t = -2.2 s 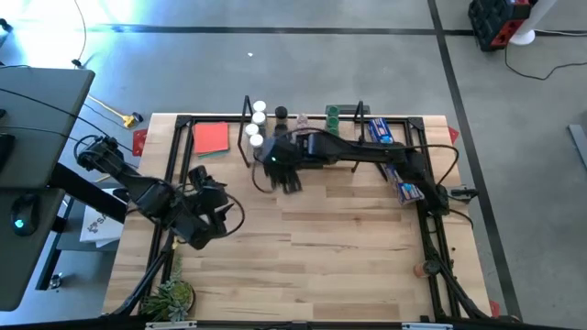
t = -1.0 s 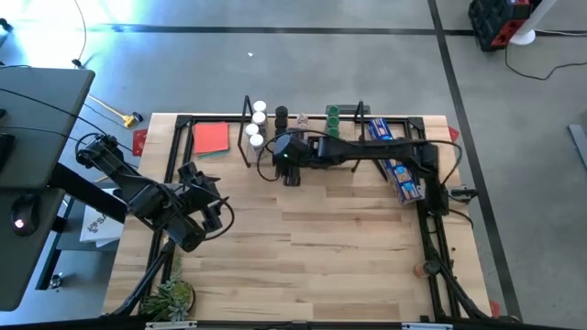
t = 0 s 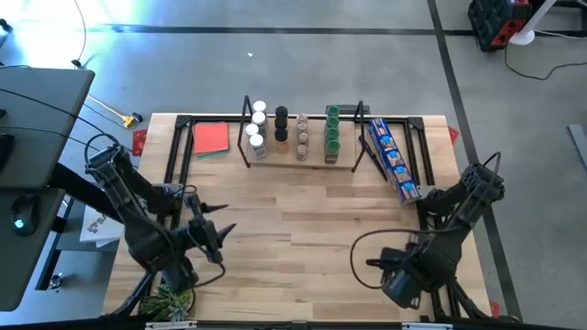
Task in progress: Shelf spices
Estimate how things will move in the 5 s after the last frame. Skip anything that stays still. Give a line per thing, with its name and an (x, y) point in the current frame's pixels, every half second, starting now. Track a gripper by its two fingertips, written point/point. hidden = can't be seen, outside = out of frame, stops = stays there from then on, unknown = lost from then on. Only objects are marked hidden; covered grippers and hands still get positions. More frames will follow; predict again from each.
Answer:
red spice jar with black lid: hidden hidden hidden hidden hidden (280, 212) (279, 212) hidden hidden hidden (265, 212)
robot's left gripper: (229, 204)/(236, 222) (227, 212)/(233, 230) (227, 213)/(233, 231) (226, 211)/(232, 229) (222, 215)/(228, 233) (222, 216)/(228, 235) (247, 221)/(251, 239) (303, 210)/(300, 226) (292, 207)/(290, 220) (295, 220)/(293, 231) (271, 208)/(273, 218)
robot's right gripper: (405, 282)/(409, 264) (430, 285)/(432, 261) (430, 280)/(430, 261) (374, 264)/(378, 253) (303, 221)/(306, 211) (286, 211)/(292, 194) (307, 235)/(311, 212) (321, 276)/(333, 252) (321, 278)/(334, 253) (311, 269)/(324, 247) (300, 254)/(312, 233)

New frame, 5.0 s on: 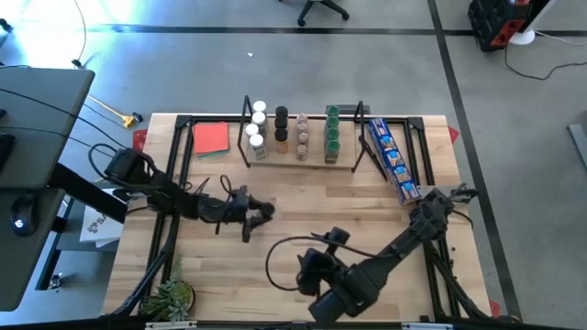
red spice jar with black lid: (265, 212) (261, 215) (260, 216) (261, 214) (265, 209) (266, 206) (273, 211) (284, 221) (282, 221) (278, 219) hidden
robot's left gripper: (271, 208)/(273, 218) (270, 206)/(272, 223) (264, 206)/(266, 223) (269, 212)/(270, 222) (273, 206)/(273, 207) (264, 219)/(256, 226) (270, 211)/(258, 218) (292, 225)/(288, 236) (286, 210)/(286, 222) (286, 213)/(283, 231) (253, 191)/(255, 209)
robot's right gripper: (300, 254)/(312, 233) (296, 252)/(308, 231) (296, 253)/(308, 231) (296, 252)/(308, 231) (298, 255)/(309, 234) (298, 253)/(309, 232) (300, 258)/(311, 236) (302, 260)/(313, 238) (300, 254)/(312, 233) (295, 249)/(299, 227) (278, 232)/(279, 210)

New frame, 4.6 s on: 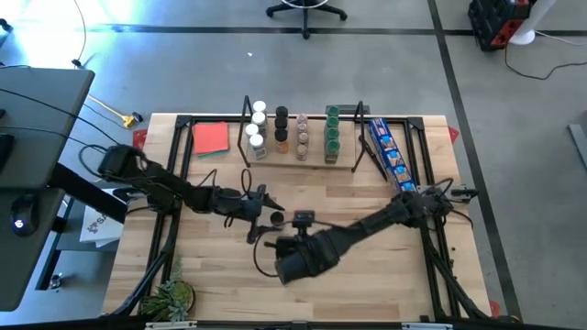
robot's left gripper: (285, 211)/(282, 230) (244, 191)/(247, 209) (232, 194)/(237, 211) (232, 196)/(237, 213) (233, 195)/(238, 212) (233, 195)/(238, 212) (233, 195)/(238, 212) (233, 195)/(238, 213) (233, 197)/(237, 215) stops
robot's right gripper: (293, 247)/(294, 225) (276, 230)/(278, 209) (273, 226)/(275, 214) (272, 191)/(276, 181) (275, 164)/(281, 155) (276, 154)/(281, 145) (273, 152)/(281, 142) (273, 151)/(280, 139) (275, 178)/(277, 165) (278, 165)/(281, 155) (292, 201)/(293, 190)

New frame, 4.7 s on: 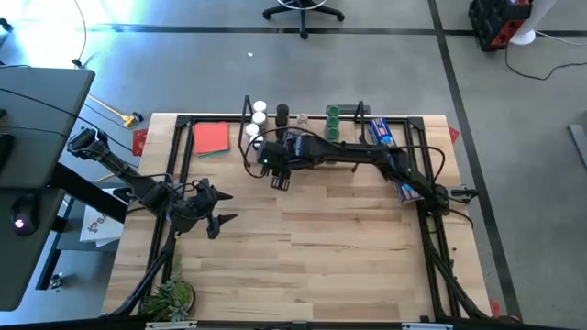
robot's left gripper: (233, 197)/(237, 215) (238, 201)/(242, 218) (236, 183)/(243, 199) (222, 168)/(225, 183) (228, 178)/(229, 193) (232, 185)/(230, 202) (232, 180)/(232, 196) (233, 190)/(229, 207) stops
robot's right gripper: (278, 167)/(281, 157) (313, 210)/(315, 198) (366, 208)/(371, 200) (362, 203)/(361, 196) (369, 201)/(367, 194) stops

